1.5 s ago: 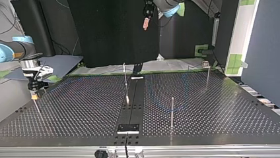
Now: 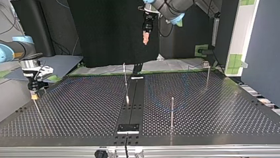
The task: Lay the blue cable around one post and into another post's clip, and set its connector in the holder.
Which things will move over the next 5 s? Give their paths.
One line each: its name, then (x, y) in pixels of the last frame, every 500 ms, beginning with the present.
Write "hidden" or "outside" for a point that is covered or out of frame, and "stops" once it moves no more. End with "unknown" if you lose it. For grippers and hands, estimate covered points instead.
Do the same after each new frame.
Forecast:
robot's left gripper: (146, 36) (146, 41) (149, 45) (153, 44) stops

